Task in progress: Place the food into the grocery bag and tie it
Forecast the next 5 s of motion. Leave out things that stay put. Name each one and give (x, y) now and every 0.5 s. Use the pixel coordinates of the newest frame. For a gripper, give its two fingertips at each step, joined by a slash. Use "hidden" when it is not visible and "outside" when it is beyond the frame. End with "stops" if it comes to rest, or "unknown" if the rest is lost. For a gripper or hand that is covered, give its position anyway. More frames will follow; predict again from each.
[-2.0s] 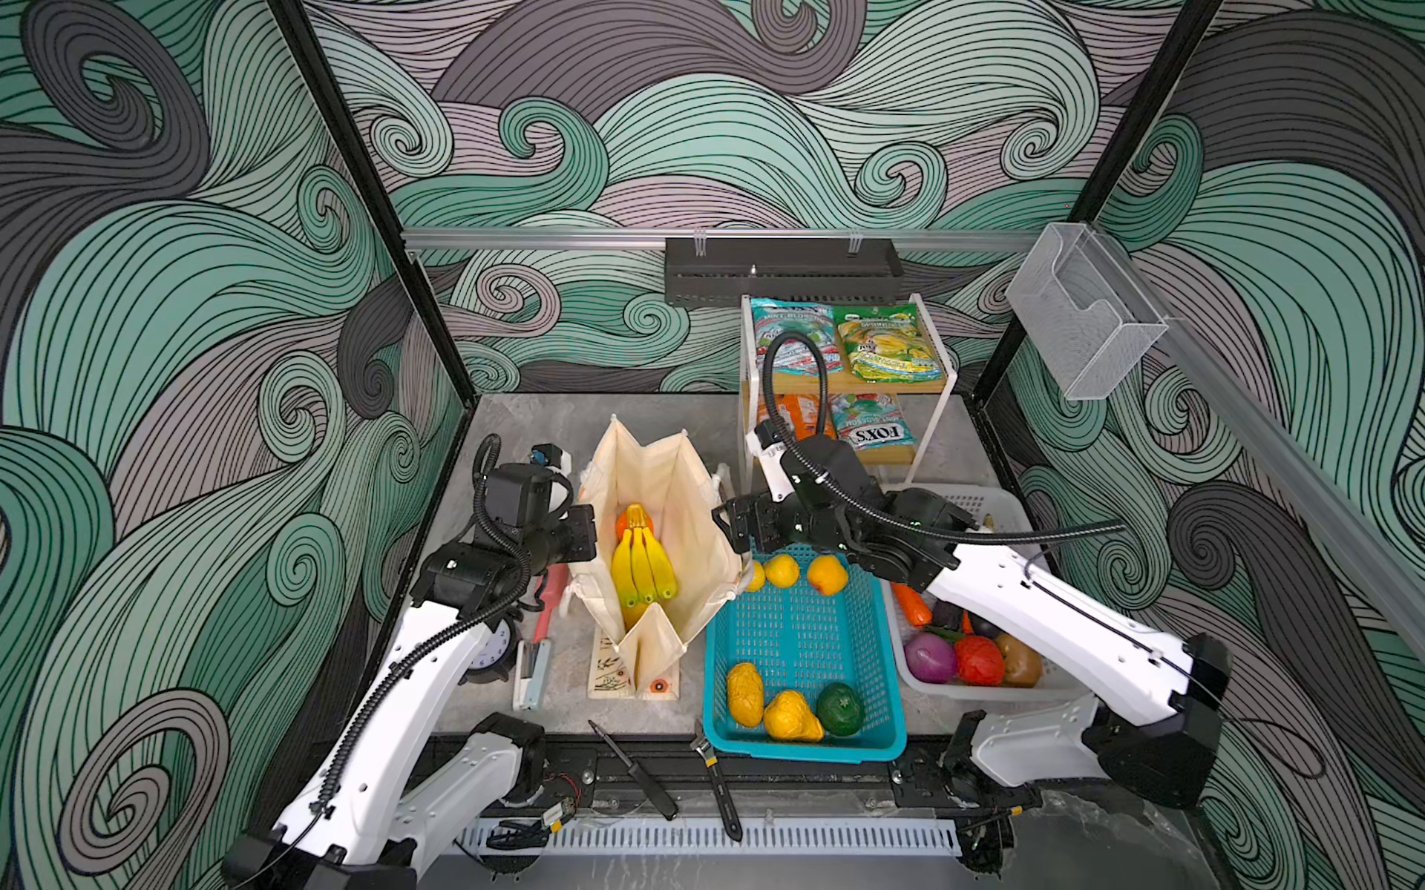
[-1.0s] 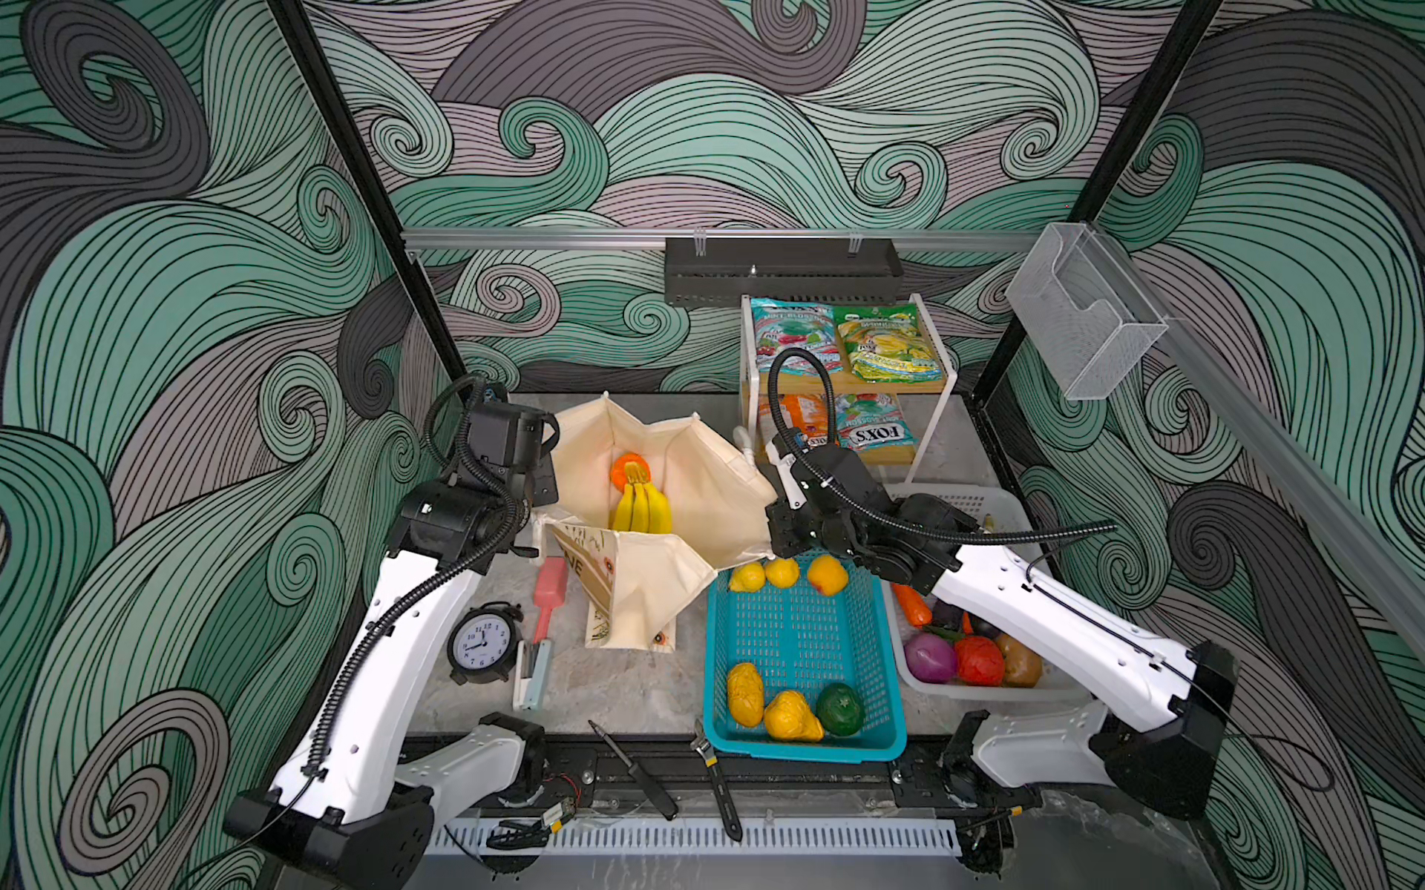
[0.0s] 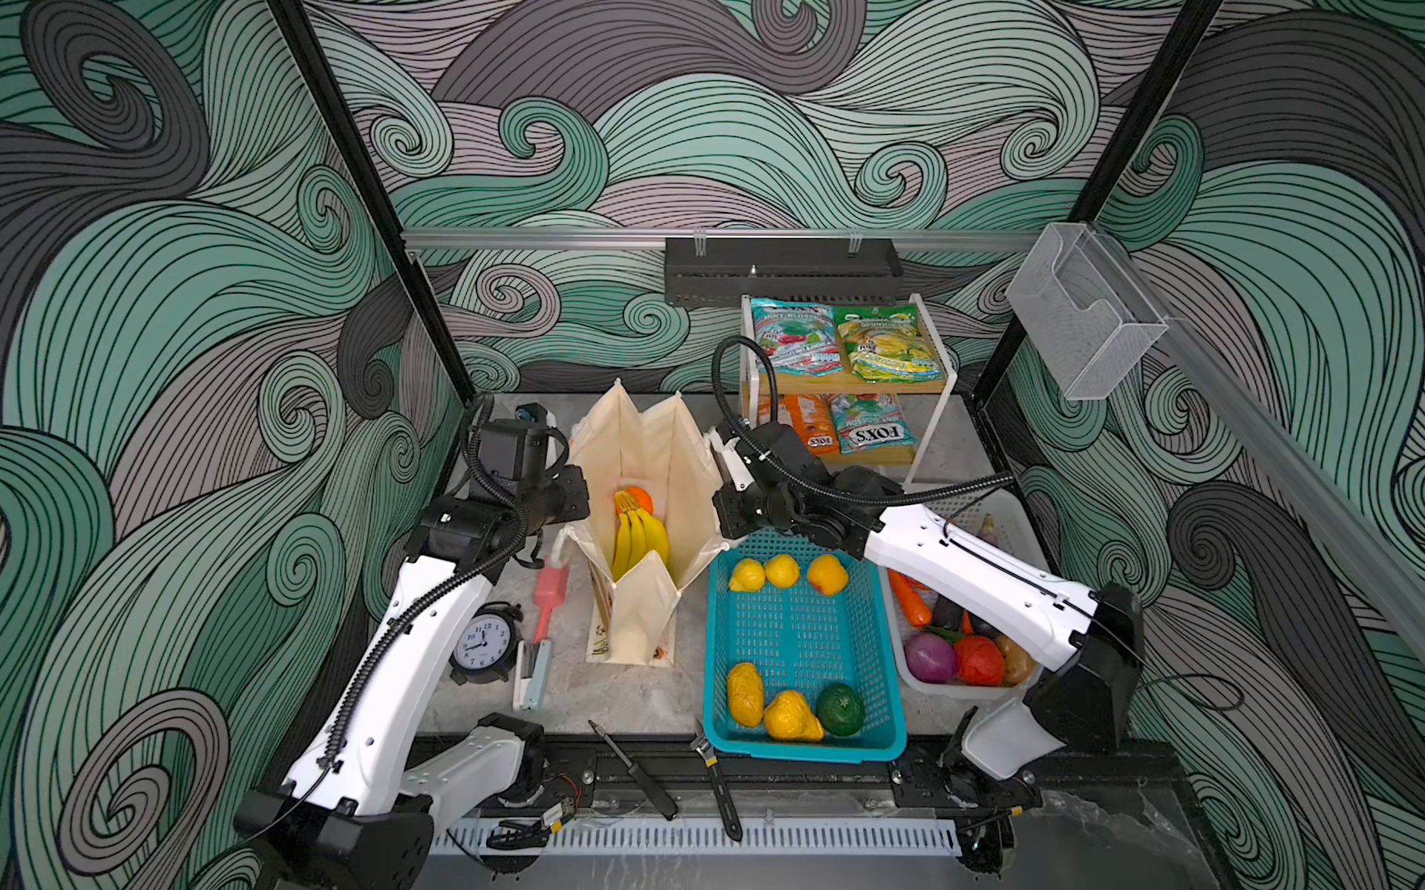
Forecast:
robot's right gripper: (716, 500)/(717, 499) (692, 482)/(719, 470) (732, 434)/(789, 412) (816, 377)/(871, 382) (811, 366)/(849, 377) (812, 358)/(840, 369) (810, 358)/(831, 368) (811, 353)/(812, 354) (814, 328)/(815, 329) (815, 305)/(817, 305) (804, 300)/(806, 300)

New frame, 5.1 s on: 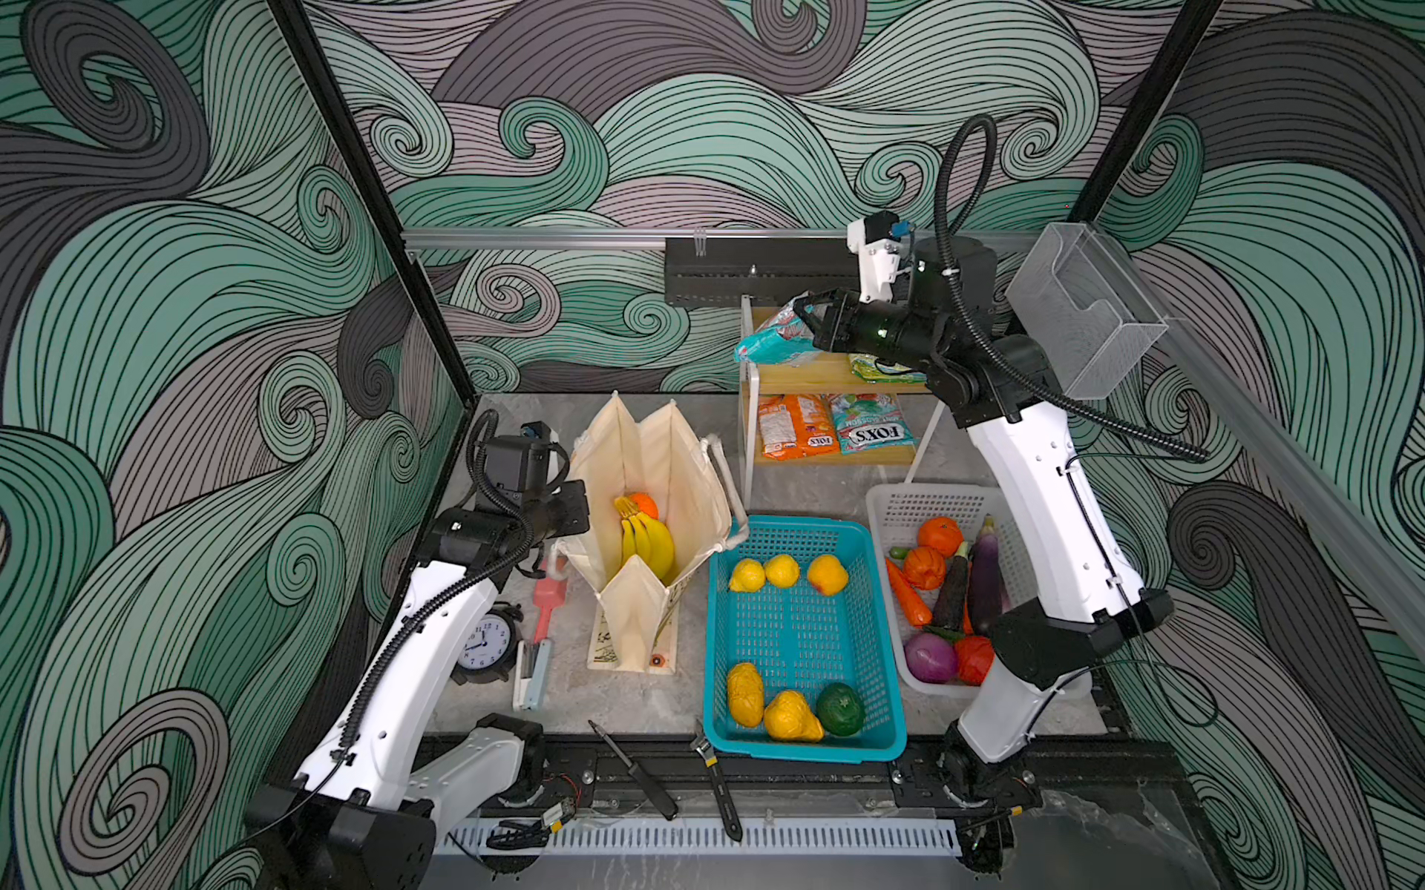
teal candy packet: (779, 334) (679, 425) (617, 476) (619, 490) (640, 520) (661, 517) stops
robot's right gripper: (796, 304)/(797, 305) (695, 378)/(696, 377) (621, 447)/(623, 446) (618, 456)/(619, 456) (647, 485)/(650, 483) (664, 496)/(690, 477) (679, 466)/(737, 437) (787, 422)/(849, 414) (870, 369)/(932, 374) (864, 350)/(922, 355) (852, 347)/(903, 352)

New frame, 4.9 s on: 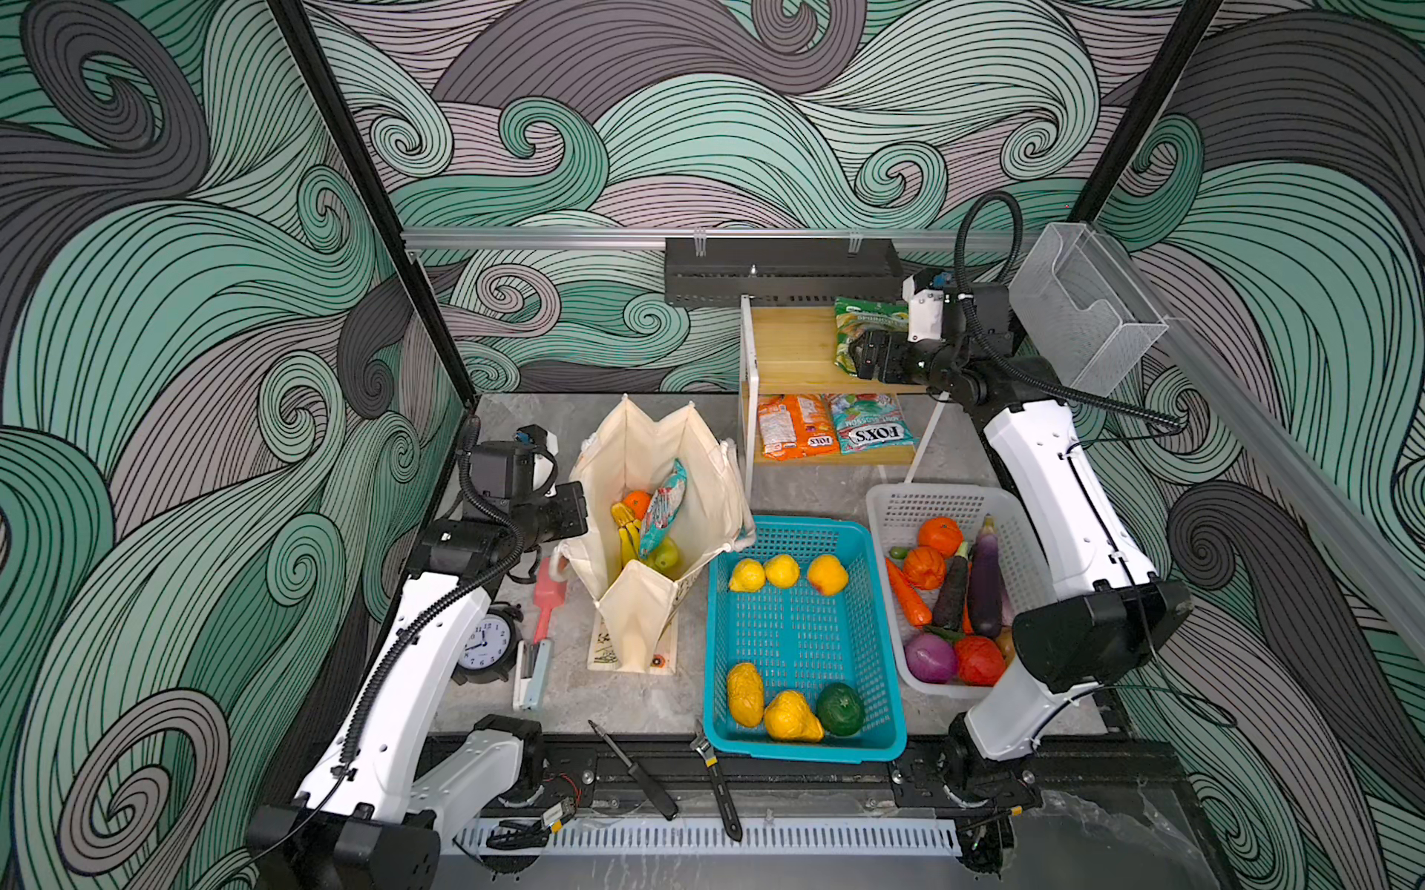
green and yellow candy packet: (882, 338) (875, 338) (875, 338) (874, 338) (873, 342) (876, 360) (842, 407) (761, 474) (680, 493) (637, 509) (639, 534)
robot's right gripper: (853, 347)/(905, 351) (886, 351)/(935, 367) (889, 366)/(917, 381) (895, 369)/(909, 377) (895, 369)/(896, 370) (897, 371)/(898, 371) (860, 407)/(861, 407) (755, 472)/(756, 471) (689, 467)/(690, 467) (633, 488)/(635, 487) (604, 500)/(605, 499)

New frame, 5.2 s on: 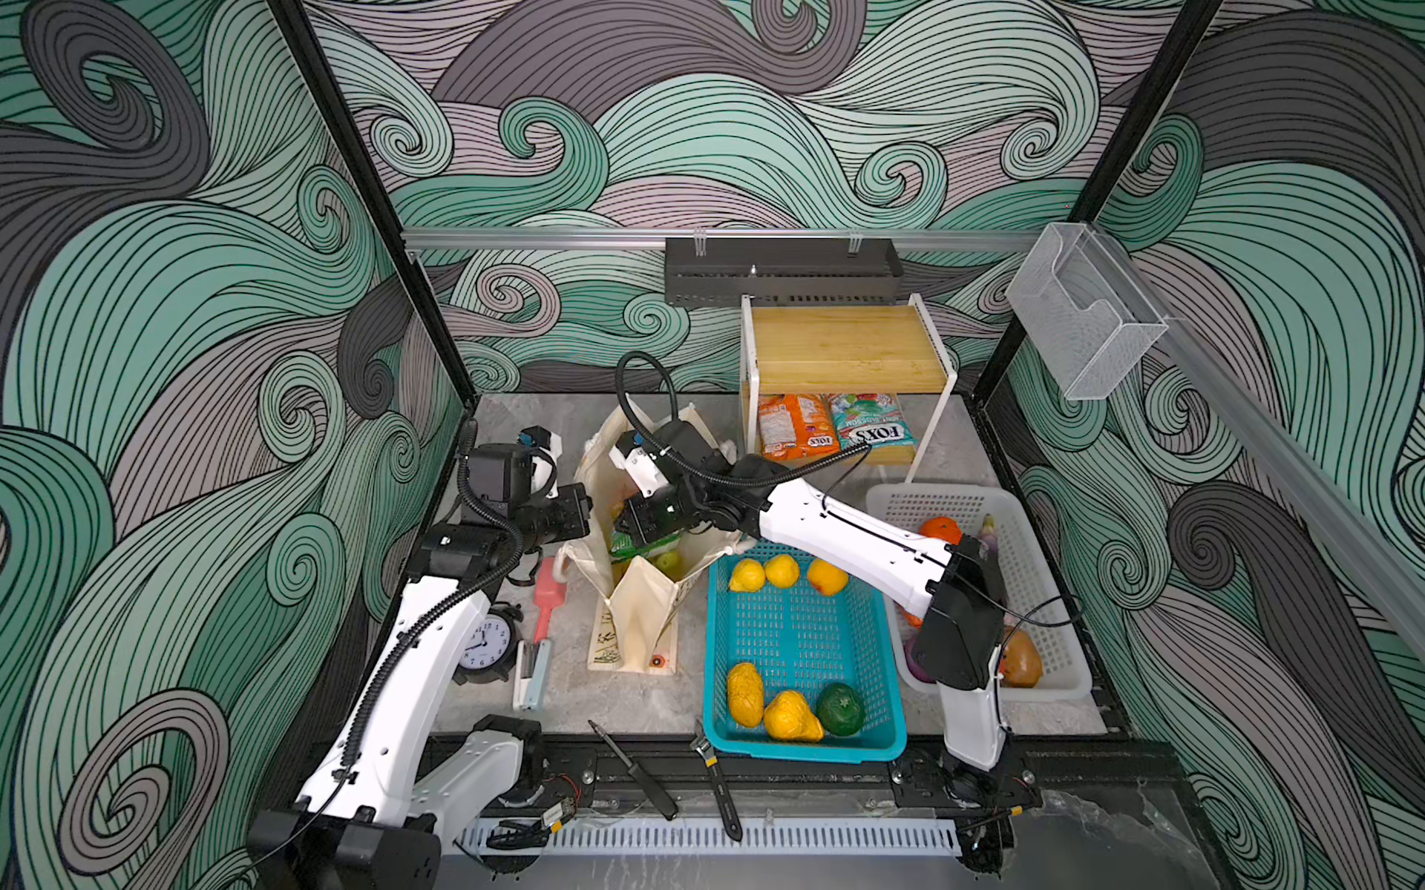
robot's left gripper: (590, 503)/(591, 503) (590, 504)/(591, 504) (590, 504)/(592, 504) (590, 504)/(592, 504) (584, 500)/(586, 499) (505, 490)/(507, 489) (549, 501)/(550, 501) (563, 496)/(564, 495) stops
robot's right gripper: (616, 525)/(617, 524) (623, 520)/(624, 520) (677, 531)/(704, 521) (721, 508)/(778, 495) (705, 508)/(706, 508) (753, 491)/(755, 491) (718, 504)/(720, 504) (693, 488)/(722, 484) (786, 478)/(842, 471) (870, 521)/(930, 530) (907, 525)/(961, 559)

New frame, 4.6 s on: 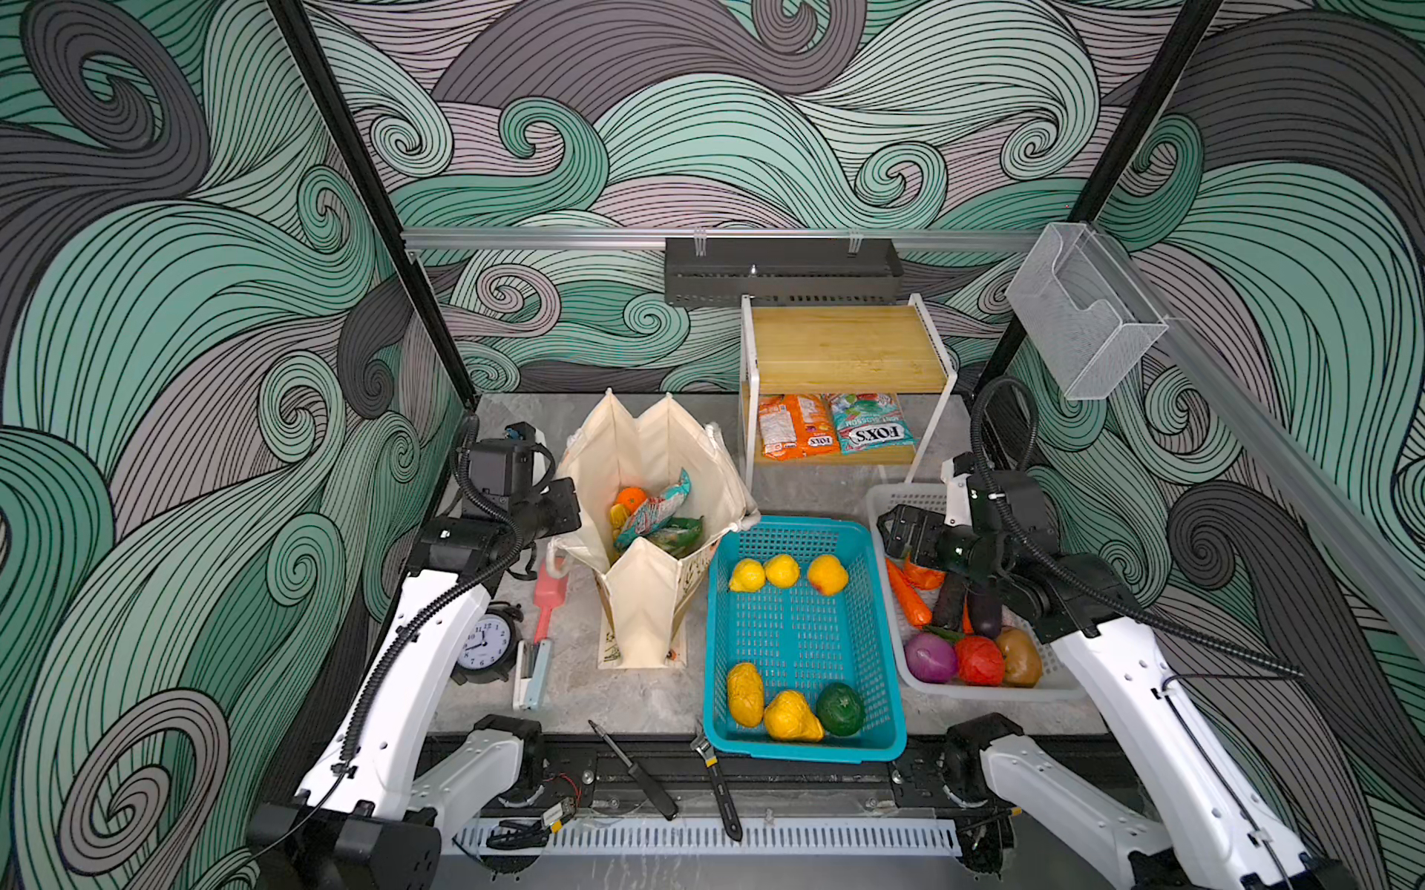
dark purple eggplant: (984, 581) (984, 581) (984, 581) (984, 581) (984, 581) (983, 581) (980, 581) (975, 581) (980, 572) (964, 531) (888, 495)
robot's right gripper: (879, 522)/(937, 535) (915, 528)/(969, 561) (934, 539)/(990, 565) (967, 548)/(1005, 568) (978, 557)/(1009, 577) (971, 556)/(1001, 575) (968, 559)/(998, 578) (975, 560)/(997, 574) (982, 545)/(1003, 559) (981, 507)/(999, 521) (890, 468)/(904, 476)

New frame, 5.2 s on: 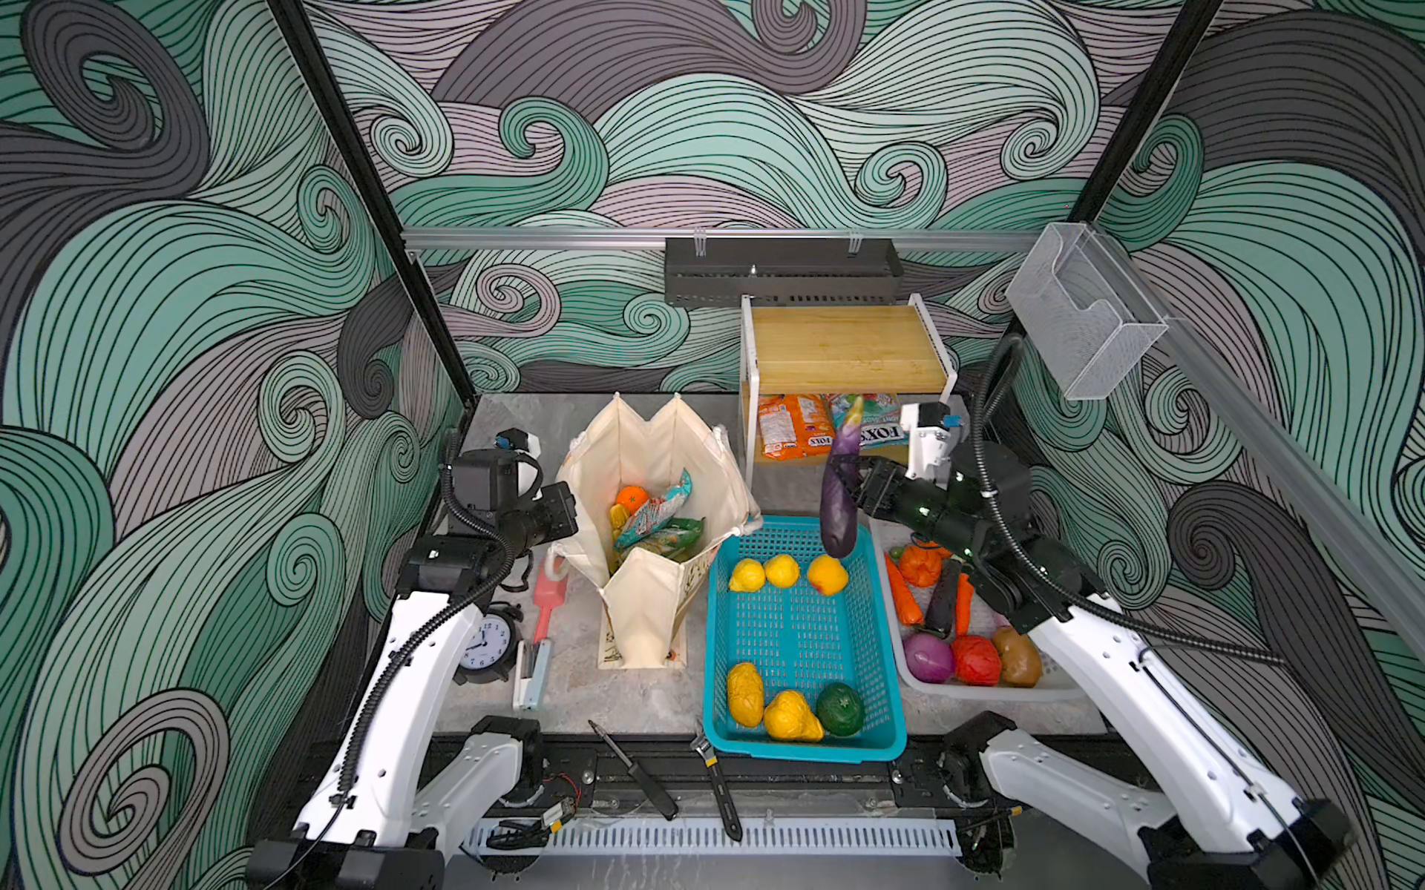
dark purple eggplant: (842, 483) (701, 454) (630, 491) (648, 517) (648, 527) stops
robot's right gripper: (832, 461)/(848, 466) (685, 438)/(705, 434) (606, 485)/(627, 476) (632, 505)/(652, 498) (635, 523)/(658, 515) (625, 530)/(677, 508) (648, 483)/(709, 462) (795, 491)/(856, 490) (903, 536)/(965, 561) (924, 561)/(981, 597) (935, 579)/(977, 617)

